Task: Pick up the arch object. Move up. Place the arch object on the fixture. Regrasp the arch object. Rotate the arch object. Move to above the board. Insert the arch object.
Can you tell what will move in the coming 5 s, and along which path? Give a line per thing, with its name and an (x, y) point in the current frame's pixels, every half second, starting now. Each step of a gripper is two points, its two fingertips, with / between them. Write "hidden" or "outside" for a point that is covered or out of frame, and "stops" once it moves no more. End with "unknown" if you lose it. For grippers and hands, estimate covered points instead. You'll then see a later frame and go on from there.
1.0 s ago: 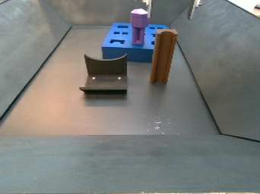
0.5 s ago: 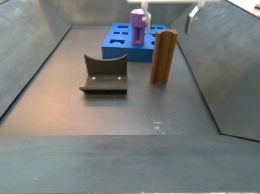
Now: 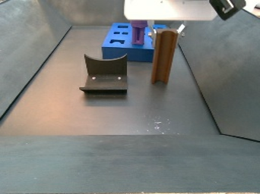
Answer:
brown arch-profile peg: (164, 56) (161, 41) (158, 26) (155, 11) hidden hidden hidden (131, 2) (125, 6) (118, 13) (110, 17)
gripper: (157, 46)/(171, 46) (153, 26)/(168, 27) outside/(170, 1) outside outside outside outside outside outside outside (102, 8)/(113, 7)

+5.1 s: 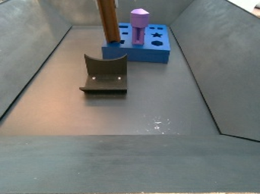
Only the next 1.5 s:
brown arch-profile peg: (109, 18) (117, 18) (116, 20) (116, 23)
gripper: (102, 8)/(113, 7) (109, 8)/(121, 7) (108, 8)/(119, 8) (110, 13)/(121, 13)

